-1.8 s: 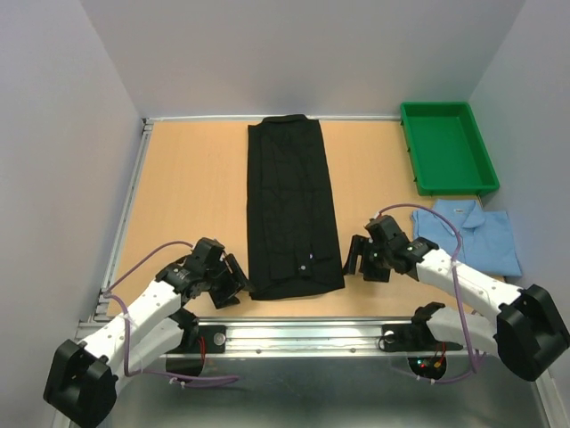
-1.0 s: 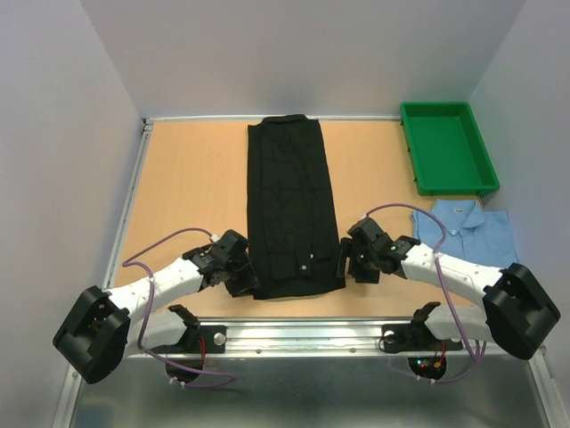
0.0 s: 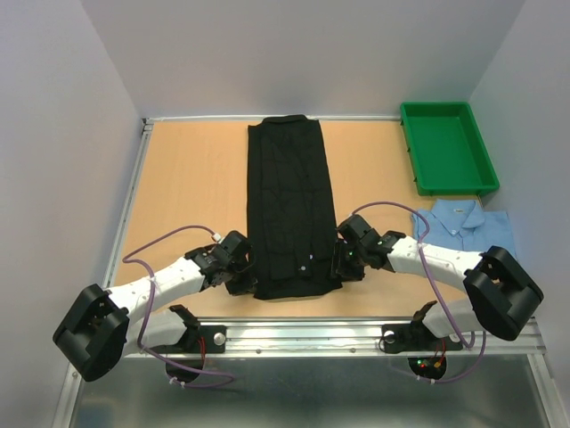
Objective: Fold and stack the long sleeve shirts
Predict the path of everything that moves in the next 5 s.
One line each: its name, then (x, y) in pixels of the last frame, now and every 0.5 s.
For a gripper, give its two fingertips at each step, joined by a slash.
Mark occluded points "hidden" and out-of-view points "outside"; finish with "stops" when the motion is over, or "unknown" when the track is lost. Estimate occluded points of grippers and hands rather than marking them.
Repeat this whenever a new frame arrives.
black long sleeve shirt: (292, 209) (295, 211) (298, 212) (299, 204) (298, 188) (297, 182) stops
robot's left gripper: (256, 290)/(256, 290) (255, 290)/(255, 290) (258, 285)/(258, 285) (260, 253)/(260, 253) (251, 208)/(251, 208) (251, 182)/(251, 182) (254, 180)/(254, 180) (258, 177)/(258, 177) (244, 172)/(268, 165) (243, 169)/(267, 162) (257, 206)/(281, 202)
robot's right gripper: (326, 277)/(338, 279) (336, 281)/(336, 281) (347, 290)/(347, 290) (338, 253)/(338, 253) (340, 213)/(340, 213) (334, 186)/(334, 186) (331, 182)/(331, 182) (333, 184)/(333, 184) (327, 181)/(345, 182) (319, 165)/(334, 165) (314, 187)/(319, 187)

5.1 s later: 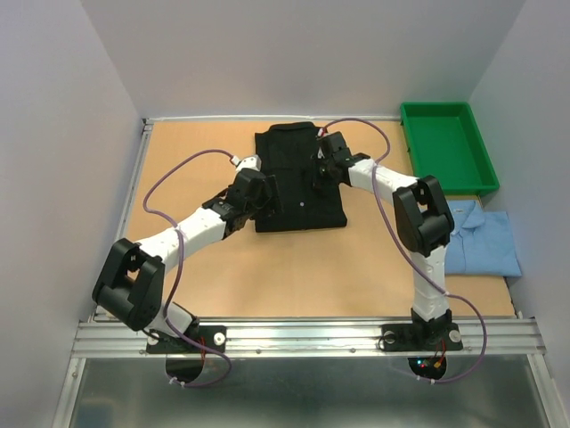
black long sleeve shirt: (298, 178) (298, 178) (298, 178) (298, 178) (297, 181) (297, 182) (298, 183) (301, 185) (305, 186) (305, 187) (309, 192)
robot's left gripper: (257, 208)/(282, 204) (259, 214)/(284, 210) (257, 211)/(282, 207) (275, 184)/(295, 180) (272, 230)/(287, 226) (267, 213)/(284, 207) (268, 212)/(281, 205) (268, 223)/(280, 217) (261, 232)/(273, 226) (261, 236)/(272, 230) (260, 237)/(271, 231)
robot's right gripper: (312, 185)/(316, 185) (297, 172)/(303, 172) (295, 161)/(303, 161) (303, 168)/(311, 169) (314, 224)/(320, 226) (307, 205)/(316, 207) (284, 193)/(295, 199) (294, 221)/(304, 226) (273, 213)/(282, 217) (279, 230)/(287, 235) (313, 230)/(321, 237)

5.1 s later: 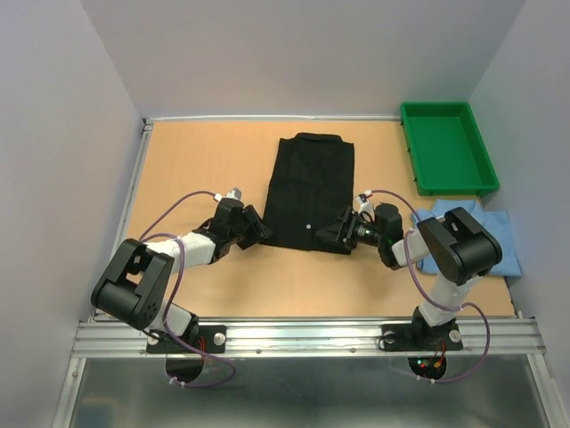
black long sleeve shirt: (311, 193) (309, 195) (308, 195) (308, 195) (308, 195) (308, 195) (301, 199) (284, 209) (276, 213) (272, 212) (270, 211)
robot's left gripper: (260, 238)/(271, 232) (258, 242)/(269, 235) (256, 210)/(271, 203) (276, 206)/(288, 200) (260, 182)/(284, 179) (272, 154)/(293, 159) (280, 171)/(299, 174) (247, 217)/(267, 209) (240, 227)/(264, 218) (315, 229)/(341, 243) (325, 246)/(344, 262)
robot's right gripper: (316, 234)/(324, 240) (326, 239)/(334, 246) (324, 217)/(332, 222) (314, 202)/(322, 209) (326, 199)/(338, 205) (311, 234)/(319, 235) (325, 246)/(331, 247) (337, 207)/(343, 208) (323, 184)/(339, 186) (359, 176)/(386, 184) (378, 208)/(405, 221)

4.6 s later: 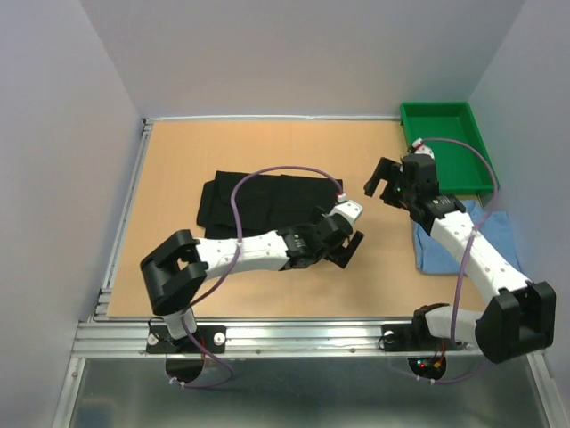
black long sleeve shirt: (271, 211) (270, 211) (270, 211) (265, 205) (265, 205) (265, 206) (267, 210) (280, 220) (305, 220) (314, 216) (316, 215)
robot's left gripper: (321, 233)/(346, 250) (326, 245)/(343, 261) (336, 251)/(336, 251) (328, 243)/(328, 243) (330, 241)/(330, 241) (331, 242)/(331, 242) (332, 239)/(335, 240) (272, 203)/(296, 204) (227, 230)/(244, 224) (235, 240)/(244, 235) (245, 236)/(250, 233)
robot's right gripper: (367, 186)/(394, 196) (378, 211)/(405, 225) (374, 214)/(399, 227) (359, 215)/(383, 229) (331, 209)/(347, 225) (316, 197)/(325, 210) (318, 210)/(318, 210) (331, 217)/(331, 217) (350, 201)/(350, 201) (357, 196)/(357, 196) (355, 189)/(356, 189)

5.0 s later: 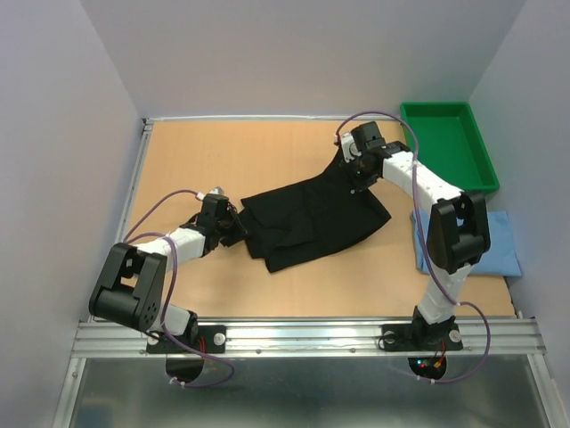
black long sleeve shirt: (316, 215) (308, 217) (299, 220) (292, 222) (290, 223) (288, 224) (288, 225) stops
robot's left gripper: (245, 236)/(250, 233) (250, 235)/(250, 235) (254, 235)/(254, 235) (256, 238)/(256, 238) (257, 238)/(257, 238) (257, 239)/(257, 239) (256, 240)/(256, 240) (235, 232)/(251, 222) (255, 203)/(262, 199) (264, 197)/(269, 194) (264, 198)/(269, 195)
robot's right gripper: (355, 189)/(356, 189) (348, 182)/(349, 182) (326, 185)/(326, 185) (295, 213)/(296, 212) (285, 220)/(286, 220) (274, 222)/(278, 220) (266, 230)/(278, 224) (272, 209)/(293, 201) (287, 221)/(299, 221) (277, 244)/(282, 244) (287, 272)/(291, 272)

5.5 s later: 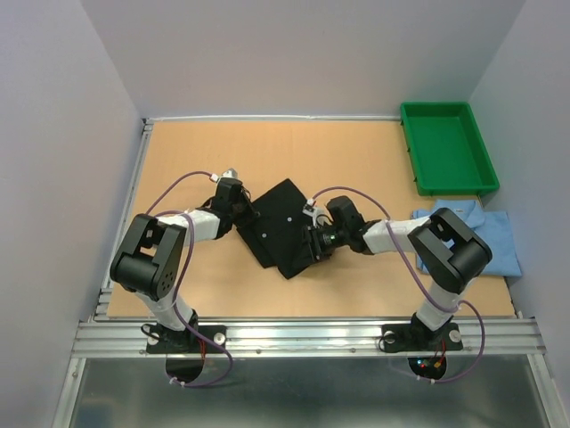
black long sleeve shirt: (285, 228) (287, 228) (289, 229) (290, 230) (289, 229) (289, 228) (289, 228) (288, 229) (287, 228) (271, 228) (271, 228)
robot's left gripper: (259, 214)/(260, 214) (258, 215)/(259, 215) (258, 215)/(259, 215) (258, 196)/(268, 192) (268, 234)/(279, 231) (256, 217)/(265, 212) (253, 213)/(258, 210) (233, 216)/(251, 203) (242, 228)/(257, 219) (238, 199)/(257, 192) (250, 232)/(265, 226)
robot's right gripper: (291, 266)/(296, 265) (297, 236)/(302, 236) (313, 252)/(316, 253) (309, 244)/(313, 245) (307, 248)/(310, 249) (312, 265)/(314, 265) (314, 259)/(317, 260) (322, 224)/(332, 223) (328, 239)/(335, 238) (297, 255)/(308, 254) (270, 206)/(283, 205)

